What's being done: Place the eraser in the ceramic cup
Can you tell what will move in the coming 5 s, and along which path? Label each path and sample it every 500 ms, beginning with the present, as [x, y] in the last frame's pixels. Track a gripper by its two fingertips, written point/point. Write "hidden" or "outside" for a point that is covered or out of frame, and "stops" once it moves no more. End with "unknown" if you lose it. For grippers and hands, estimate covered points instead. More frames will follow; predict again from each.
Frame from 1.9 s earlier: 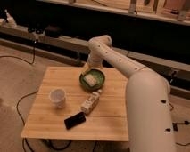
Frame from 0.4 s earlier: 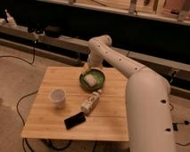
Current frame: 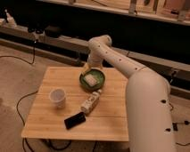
robot's right gripper: [99, 72]/[84, 77] [99, 72]/[84, 77] [97, 77]/[84, 87] [95, 83]/[87, 99] [95, 84]/[87, 99] [90, 87]/[85, 103] [90, 87]/[85, 103] [77, 92]/[78, 108] [72, 100]/[75, 116] [71, 102]/[75, 118] [71, 105]/[76, 121]

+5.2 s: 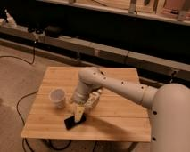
black eraser: [75, 121] [75, 121] [75, 121] [75, 121] [75, 121] [75, 122] [74, 112] [81, 105] [88, 97] [76, 88] [62, 86]
robot's right gripper: [72, 107]/[79, 124] [75, 112]/[83, 128] [75, 115]/[84, 130] [76, 116]/[84, 132] [78, 121]/[82, 129] [80, 122]/[81, 124] [79, 112]/[80, 114] [90, 107]/[91, 109] [92, 99]/[92, 100] [81, 88]/[81, 90] [65, 86]/[66, 92]

